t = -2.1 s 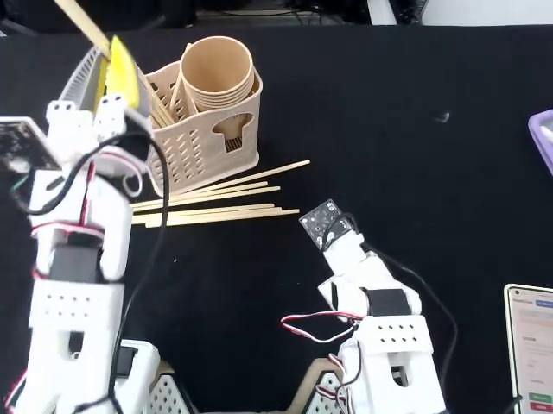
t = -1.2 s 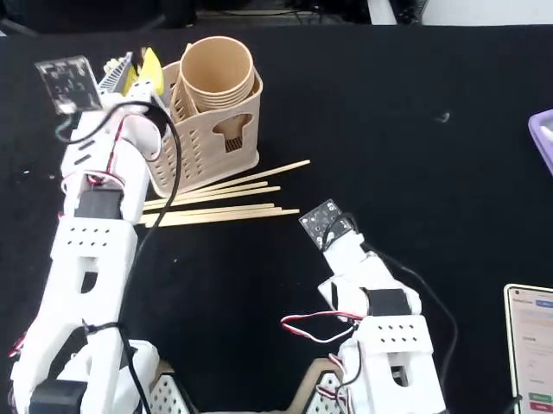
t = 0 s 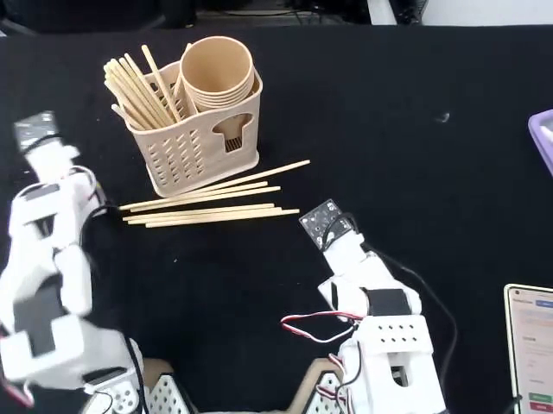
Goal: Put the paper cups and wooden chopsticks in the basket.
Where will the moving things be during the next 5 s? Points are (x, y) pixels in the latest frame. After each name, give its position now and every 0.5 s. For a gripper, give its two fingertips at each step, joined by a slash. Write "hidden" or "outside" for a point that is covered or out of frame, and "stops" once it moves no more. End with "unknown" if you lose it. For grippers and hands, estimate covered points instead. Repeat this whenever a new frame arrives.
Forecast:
bundle of wooden chopsticks: (151, 114) (151, 114) (151, 114) (151, 114) (151, 114) (151, 114) (151, 114) (153, 115) (157, 118) stops
wooden chopstick: (194, 196) (194, 196) (194, 196) (194, 196) (194, 196) (194, 199) (194, 208) (199, 219) (201, 219) (196, 213) (196, 213)
wooden chopstick: (205, 199) (205, 199) (205, 199) (205, 199) (205, 199) (205, 202) (206, 210) (206, 217) stops
wooden chopstick: (199, 212) (199, 212) (199, 212) (199, 212) (199, 212) (199, 214) (199, 219) (201, 225) stops
wooden chopstick: (205, 216) (205, 216) (205, 216) (205, 216) (205, 216) (205, 217) (205, 223) (207, 229) stops
left gripper: (76, 185)/(93, 186) (87, 188)/(105, 184) (88, 191)/(104, 182) (90, 187)/(104, 175) (96, 198)/(108, 187) (106, 215)/(119, 207) (112, 232)/(126, 226) (127, 248)/(144, 243) (144, 246)/(163, 244) (147, 239)/(166, 240) (153, 241)/(171, 246)

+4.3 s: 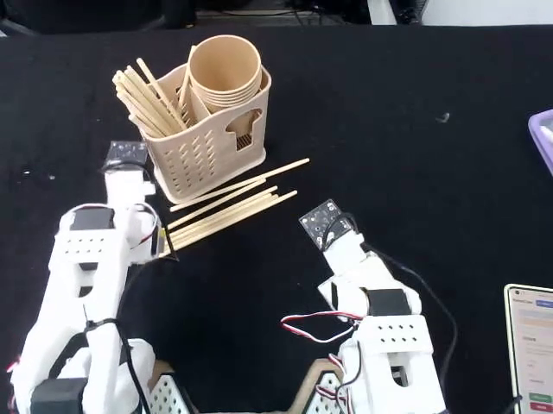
left gripper: (145, 239)/(164, 238) (151, 240)/(169, 244) (157, 242)/(175, 250) (162, 243)/(180, 255) (167, 245)/(185, 259) (168, 241)/(186, 255) (169, 238)/(187, 253) (169, 236)/(187, 252) (169, 233)/(187, 250) (172, 232)/(189, 249) (175, 232)/(190, 249)

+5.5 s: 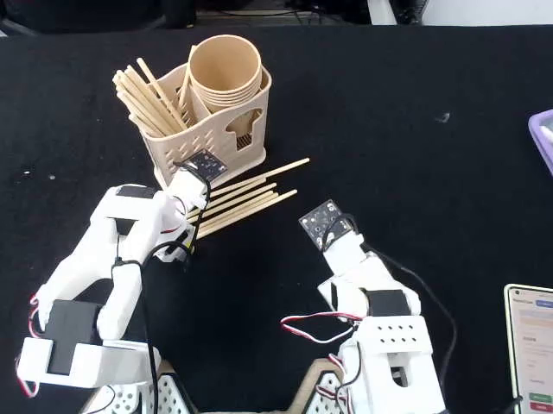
wooden chopstick: (203, 225) (204, 226) (204, 226) (209, 235) (213, 243) (210, 256) (210, 256) (206, 248) (200, 220) (193, 188) (141, 69)
wooden chopstick: (207, 229) (208, 229) (208, 229) (212, 236) (215, 244) (214, 260) (214, 260) (209, 251) (202, 223) (196, 190) (143, 60)
wooden chopstick: (227, 224) (227, 224) (227, 224) (230, 233) (233, 242) (232, 255) (232, 255) (227, 242) stops
left gripper: (175, 232)/(191, 249) (176, 232)/(191, 249) (176, 233)/(190, 249) (181, 242)/(193, 259) (185, 250)/(196, 268) (185, 265)/(194, 280) (188, 264)/(196, 278) (190, 256)/(197, 265) (183, 233)/(191, 240) (175, 206)/(184, 213) (130, 132)/(143, 136)

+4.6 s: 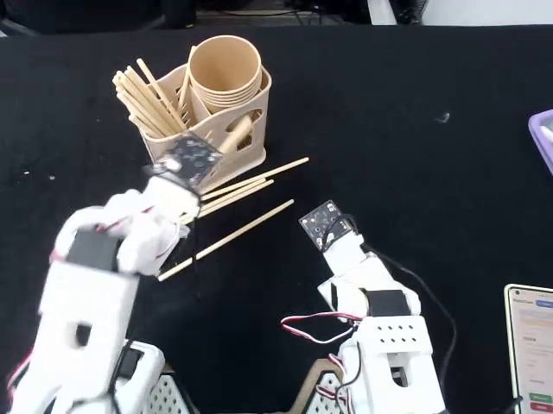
wooden chopstick: (192, 182) (141, 69) (148, 93) (183, 224) (190, 250) stops
wooden chopstick: (194, 184) (143, 60) (147, 58) (165, 61) (165, 108) (166, 121) (166, 122) (166, 122) (167, 120) (168, 116) (170, 112)
left gripper: (173, 200)/(182, 208) (131, 114)/(143, 117) (135, 42)/(148, 37) (149, 35)/(161, 31) (151, 62)/(170, 56) (132, 102)/(155, 96) (132, 137)/(155, 132) (135, 155)/(156, 152) (138, 155)/(159, 152) (149, 156)/(171, 155) (161, 158)/(183, 158)

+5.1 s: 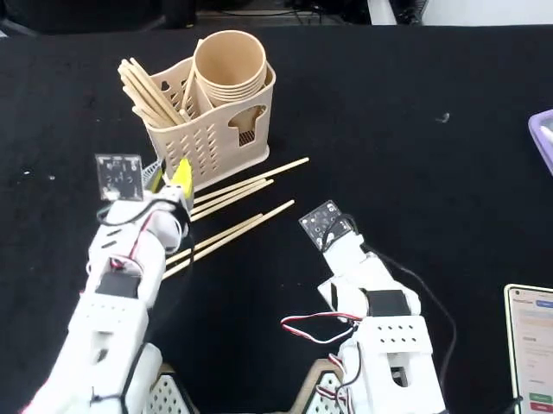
wooden chopstick: (190, 250) (190, 250) (190, 250) (190, 250) (190, 250) (190, 251) (189, 234) (185, 189) (186, 82) (174, 63) (170, 83)
wooden chopstick: (226, 240) (226, 240) (226, 240) (226, 240) (226, 240) (225, 239) (224, 229) (226, 205) (203, 102) (180, 73) (181, 84)
left gripper: (163, 158)/(185, 159) (138, 168)/(159, 166) (112, 179)/(134, 173) (60, 230)/(78, 222) (39, 251)/(55, 242) stops
right gripper: (344, 281)/(353, 275) (344, 280)/(353, 274) (344, 279)/(353, 273) (285, 278)/(290, 261) (245, 261)/(246, 237) (229, 243)/(228, 225) (223, 229)/(223, 219) (214, 203)/(218, 193) (179, 77)/(193, 67) (154, 33)/(169, 26) (162, 41)/(184, 34)

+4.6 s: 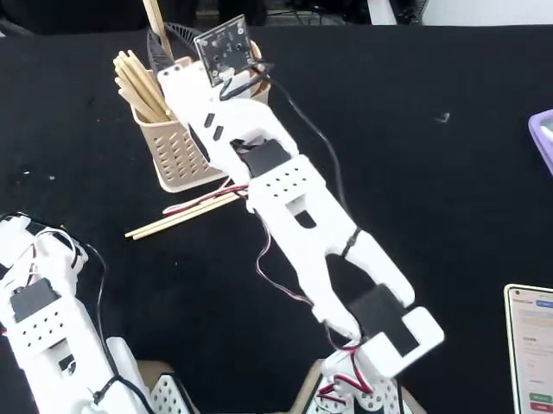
wooden chopstick: (195, 208) (195, 208) (195, 208) (195, 208) (195, 208) (195, 208) (195, 208) (201, 220) (202, 228) (202, 228) (202, 220)
wooden chopstick: (204, 210) (204, 210) (204, 210) (204, 210) (204, 210) (204, 210) (204, 210) (209, 221) (212, 225) (212, 226) (208, 221)
wooden chopstick: (171, 65) (169, 88) (168, 102) stops
wooden chopstick: (175, 72) (182, 87) (186, 96) stops
left gripper: (39, 251)/(55, 242) (39, 251)/(55, 242) (40, 251)/(56, 242) (55, 246)/(72, 237) (83, 237)/(101, 229) (101, 233)/(119, 226) (118, 229)/(137, 224) (131, 248)/(151, 246) (134, 242)/(154, 243) (162, 245)/(179, 255) (170, 241)/(181, 251)
right gripper: (149, 29)/(165, 23) (166, 44)/(189, 37) (219, 98)/(243, 88) (288, 188)/(305, 174) (298, 225)/(312, 212) (306, 234)/(319, 221) (313, 243)/(327, 230) stops

